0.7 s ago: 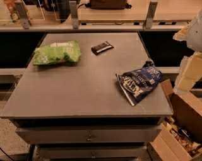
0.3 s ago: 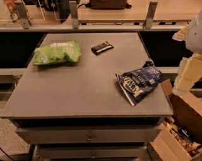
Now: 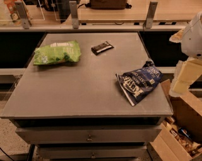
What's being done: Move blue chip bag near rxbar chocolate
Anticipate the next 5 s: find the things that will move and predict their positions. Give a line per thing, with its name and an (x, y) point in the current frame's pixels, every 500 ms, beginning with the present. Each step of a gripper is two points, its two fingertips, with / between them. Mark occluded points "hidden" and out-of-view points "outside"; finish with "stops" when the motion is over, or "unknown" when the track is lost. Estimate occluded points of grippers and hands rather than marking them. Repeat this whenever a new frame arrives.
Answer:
blue chip bag: (140, 83) (140, 83) (140, 83) (140, 83) (140, 83) (140, 83) (140, 82) (140, 81) (140, 80) (138, 76) (134, 66)
robot gripper: (173, 95)/(170, 40) (169, 98)/(164, 47) (164, 101)/(159, 53) (156, 100)/(153, 56) (150, 98)/(148, 58) (143, 93)/(142, 64) (139, 90)/(138, 71) (139, 88)/(137, 75) (139, 86)/(138, 75) (138, 81)/(137, 71) (134, 69)/(133, 60)

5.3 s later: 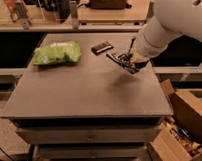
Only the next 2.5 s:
blue chip bag: (131, 58) (123, 50) (118, 47) (116, 44) (114, 43) (114, 51)
robot gripper: (131, 61)/(130, 53) (122, 54)/(122, 46) (118, 50)/(118, 43) (115, 47)/(115, 40) (114, 46)/(114, 39) (113, 50)/(114, 38)

